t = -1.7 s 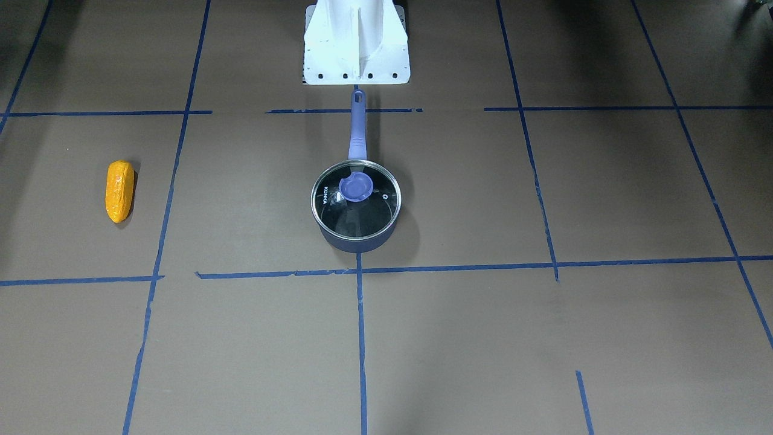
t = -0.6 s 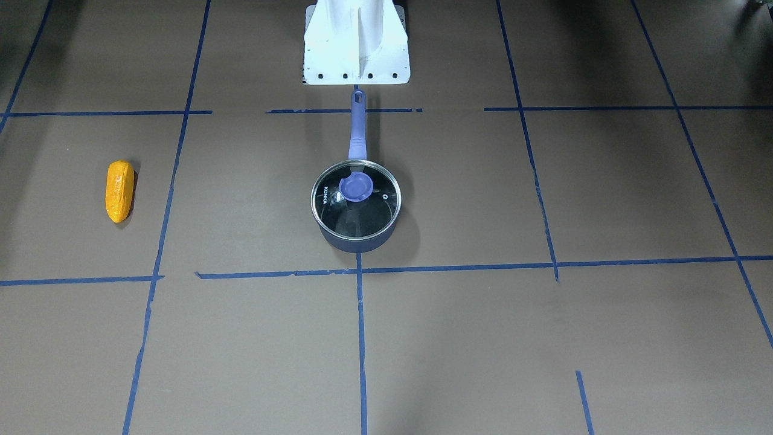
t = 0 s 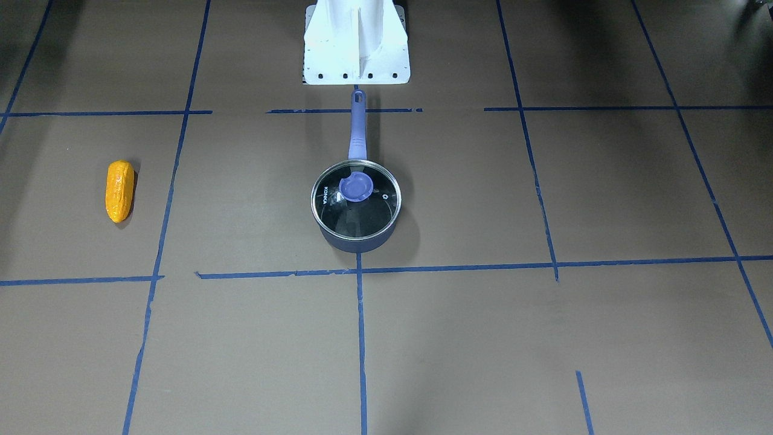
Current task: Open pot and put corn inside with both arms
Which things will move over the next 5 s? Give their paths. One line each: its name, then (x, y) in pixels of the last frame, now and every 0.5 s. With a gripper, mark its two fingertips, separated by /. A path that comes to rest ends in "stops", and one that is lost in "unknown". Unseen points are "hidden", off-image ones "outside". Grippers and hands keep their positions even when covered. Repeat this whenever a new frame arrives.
robot's left gripper: outside outside (760, 143)/(701, 139) (586, 141)/(532, 140) (472, 151)/(419, 153) (400, 162)/(348, 166) (370, 181)/(321, 187) (373, 184)/(325, 191) (373, 184)/(326, 192) stops

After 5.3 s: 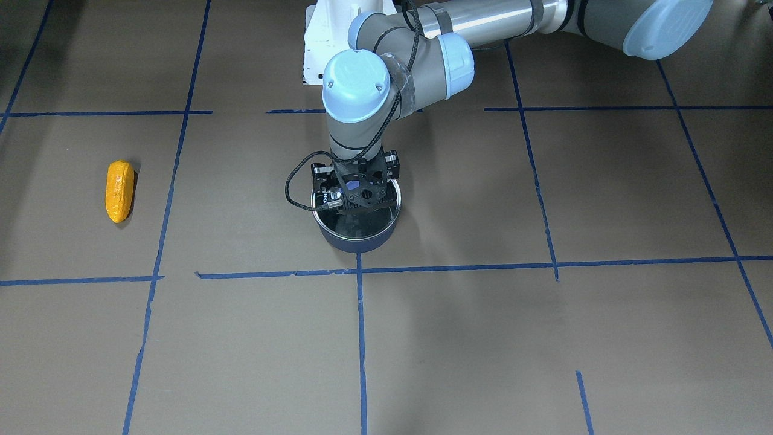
glass lid with blue knob: (356, 198) (358, 199) (362, 200) (404, 191) (438, 184) (459, 180) (465, 188) (472, 195) (478, 203) stops
robot's left gripper: (374, 189)/(332, 196) (370, 191)/(337, 197) (375, 193)/(342, 199) (415, 186)/(382, 192) (464, 170)/(432, 175) (478, 170)/(447, 176) (487, 186)/(458, 192) (492, 197)/(464, 203) (494, 197)/(467, 202) (495, 195)/(468, 201) (499, 191)/(461, 199)
robot's right gripper: outside outside outside outside outside outside outside outside outside outside (29, 211)/outside

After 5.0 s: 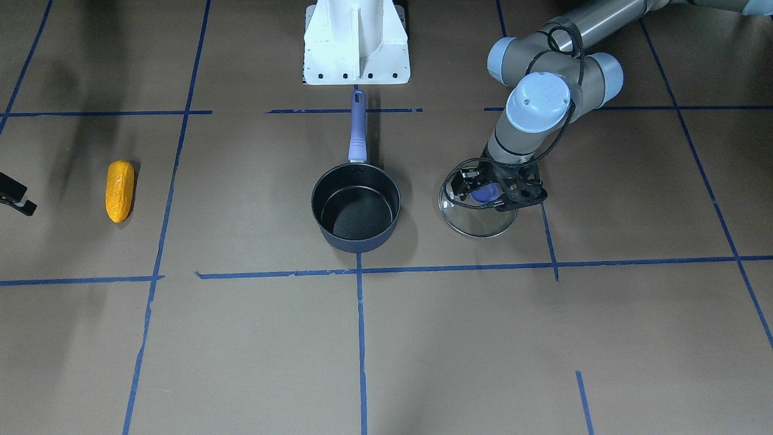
yellow corn cob: (120, 191) (120, 191) (120, 191) (120, 191) (121, 191) (123, 191) (190, 189) (257, 186) (324, 184) (348, 200) (353, 207)
robot's left gripper: (499, 191)/(461, 199) (500, 190)/(461, 198) (503, 179)/(462, 186) (518, 164)/(476, 173) (532, 162)/(490, 171) (589, 161)/(545, 167) (682, 162)/(634, 164) (766, 161)/(712, 159) outside/(772, 162) outside outside
robot's right gripper: (29, 211)/outside (71, 210)/(29, 210) (126, 198)/(86, 197) (145, 189)/(105, 187) (141, 185)/(106, 183) (137, 184)/(120, 184) (175, 172)/(156, 171) (266, 159)/(247, 157) (338, 172)/(319, 169) (361, 180)/(340, 177) (373, 179)/(327, 172)

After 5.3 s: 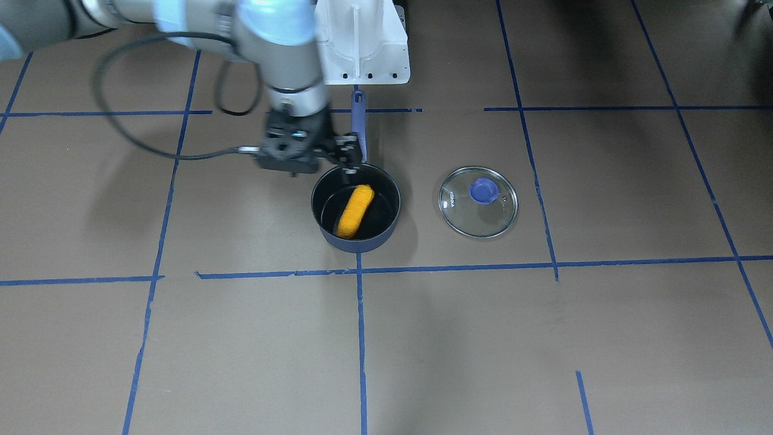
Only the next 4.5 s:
robot's right gripper: (346, 178)/(298, 173) (198, 179)/(145, 182) (26, 186)/outside outside outside outside stops

